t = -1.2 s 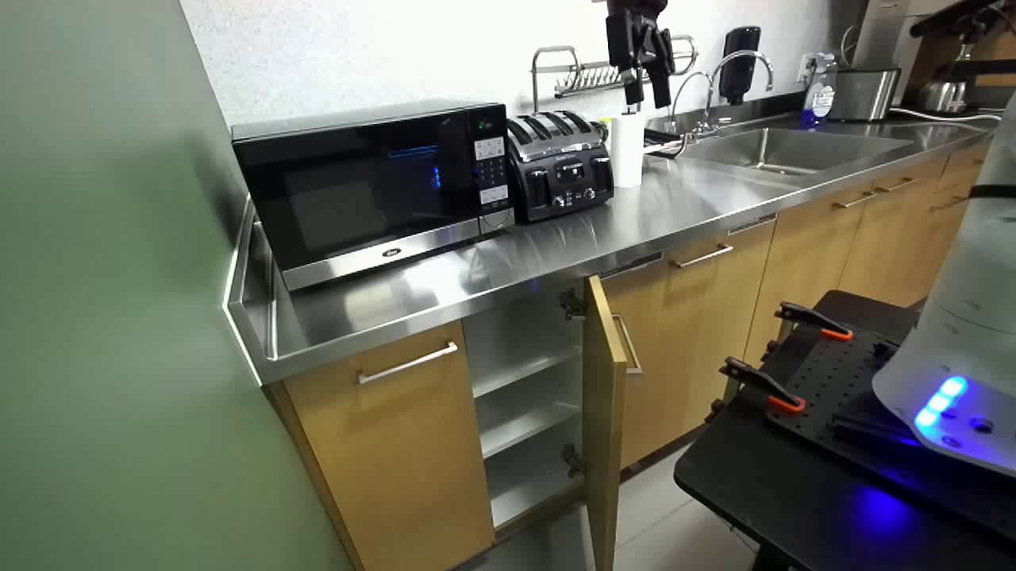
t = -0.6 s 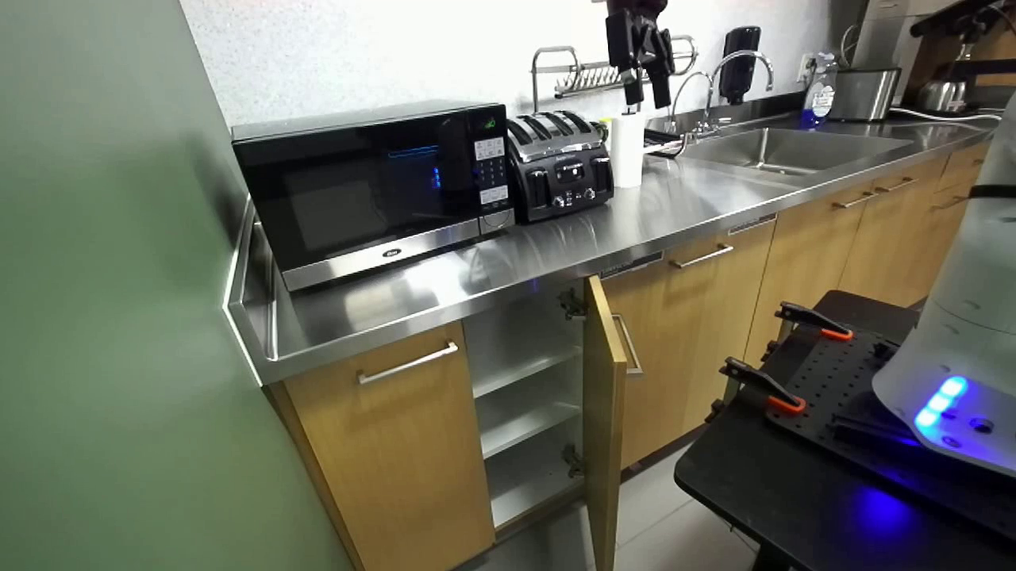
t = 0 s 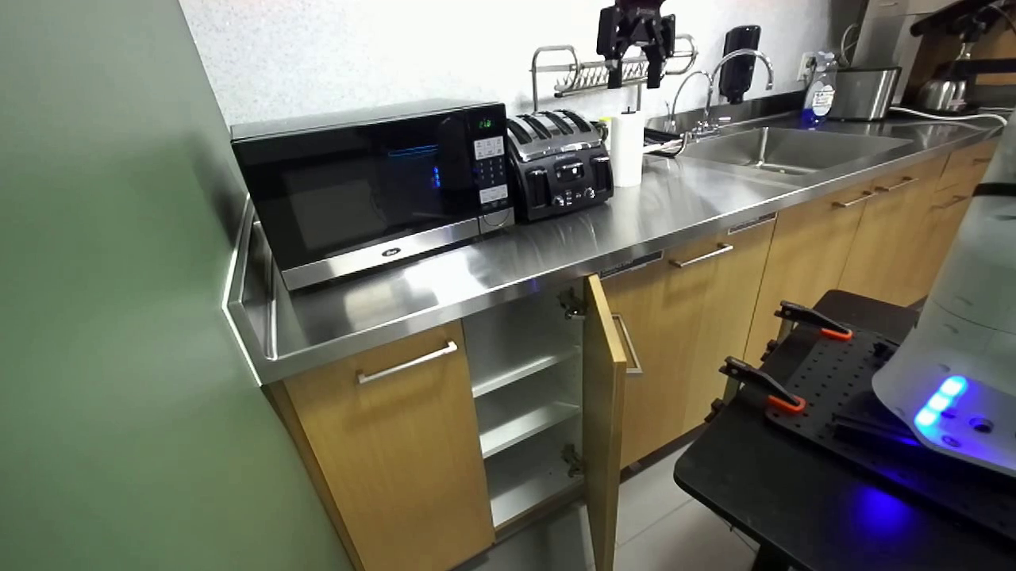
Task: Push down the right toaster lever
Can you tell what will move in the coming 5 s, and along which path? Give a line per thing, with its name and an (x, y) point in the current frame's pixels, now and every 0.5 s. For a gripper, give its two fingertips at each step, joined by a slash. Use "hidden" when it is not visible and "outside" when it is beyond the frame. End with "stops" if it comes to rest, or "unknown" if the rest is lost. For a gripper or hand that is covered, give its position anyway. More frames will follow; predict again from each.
gripper: (650, 89)/(616, 89) (669, 83)/(635, 91) (666, 83)/(633, 92) (649, 102)/(618, 111) (630, 123)/(604, 131) (628, 122)/(602, 130) (625, 129)/(604, 135) (609, 143)/(604, 144) (600, 149)/(600, 149) stops

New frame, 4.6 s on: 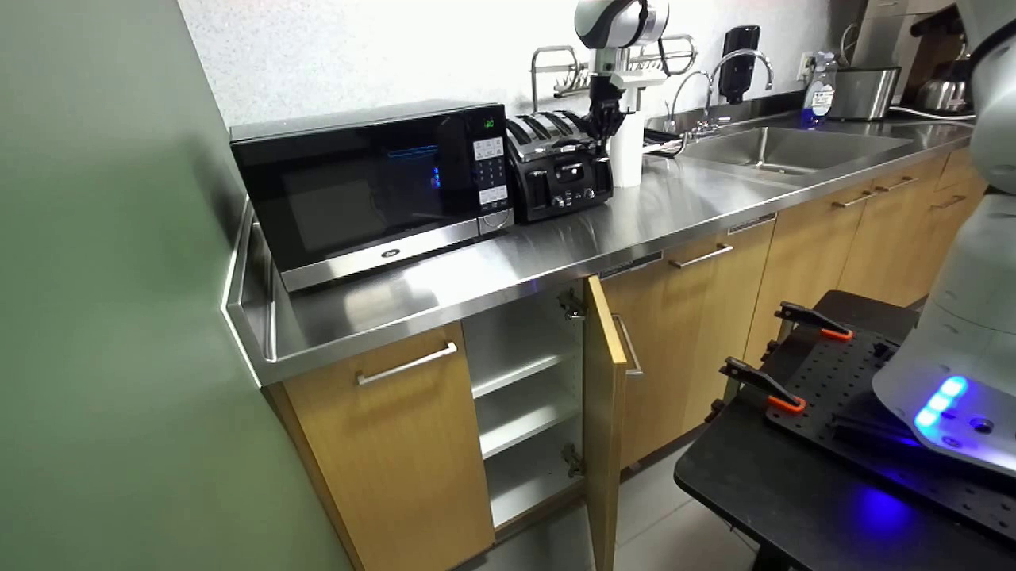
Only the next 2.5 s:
gripper: (601, 154)/(601, 154) (601, 157)/(601, 157) (598, 169)/(598, 170) (601, 185)/(601, 186) (599, 178)/(599, 178) (599, 143)/(598, 143)

